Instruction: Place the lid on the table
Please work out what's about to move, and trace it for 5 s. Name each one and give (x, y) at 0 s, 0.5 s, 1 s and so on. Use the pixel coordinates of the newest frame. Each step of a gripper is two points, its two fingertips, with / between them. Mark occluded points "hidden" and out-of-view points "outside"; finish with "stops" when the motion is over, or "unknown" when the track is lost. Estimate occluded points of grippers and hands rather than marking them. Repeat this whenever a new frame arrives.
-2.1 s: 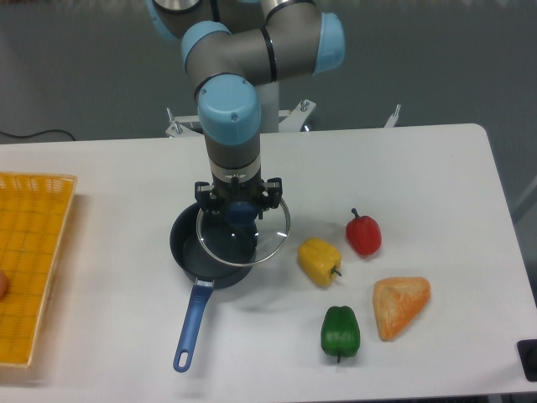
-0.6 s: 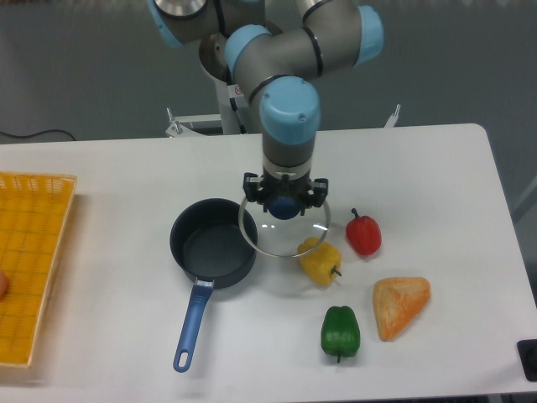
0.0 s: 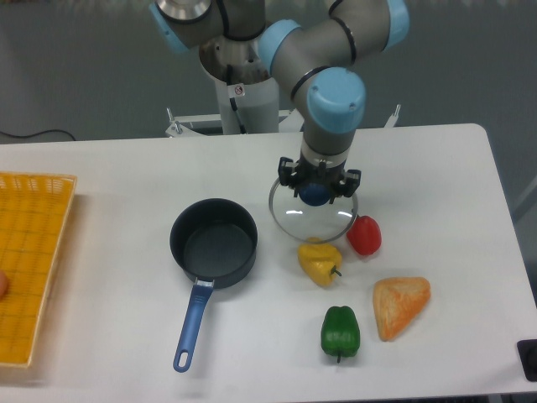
glass lid with blue knob: (313, 208) (324, 188) (321, 184) (325, 180) (325, 174) (315, 164) (306, 163) (306, 174) (303, 179) (301, 184) (300, 189)
gripper: (324, 200)/(302, 196) (336, 179)/(314, 174) (330, 177)/(309, 172) (336, 170)/(315, 166) (338, 166)/(317, 163) (324, 152)/(303, 149) (315, 154)/(295, 150) (317, 166)/(297, 163) (313, 171)/(294, 168) (312, 176)/(293, 173) (310, 181)/(291, 177)

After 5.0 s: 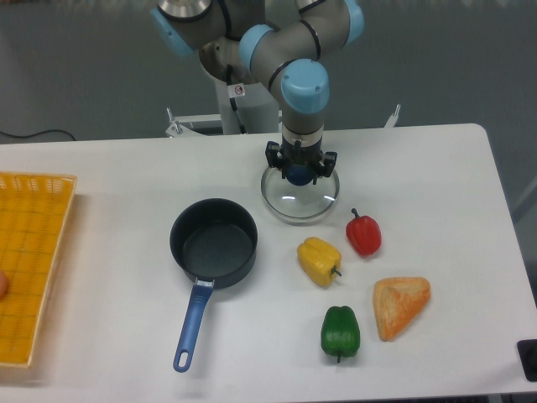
gripper: (310, 181)/(291, 177) (306, 182)/(287, 178) (304, 182)/(285, 179) (303, 182)/(284, 179) (305, 183)/(281, 179) (307, 183)/(279, 178) (310, 182)/(277, 177) (313, 182)/(275, 175) (324, 179)/(282, 173) (341, 189)/(296, 181) (357, 208)/(311, 192)

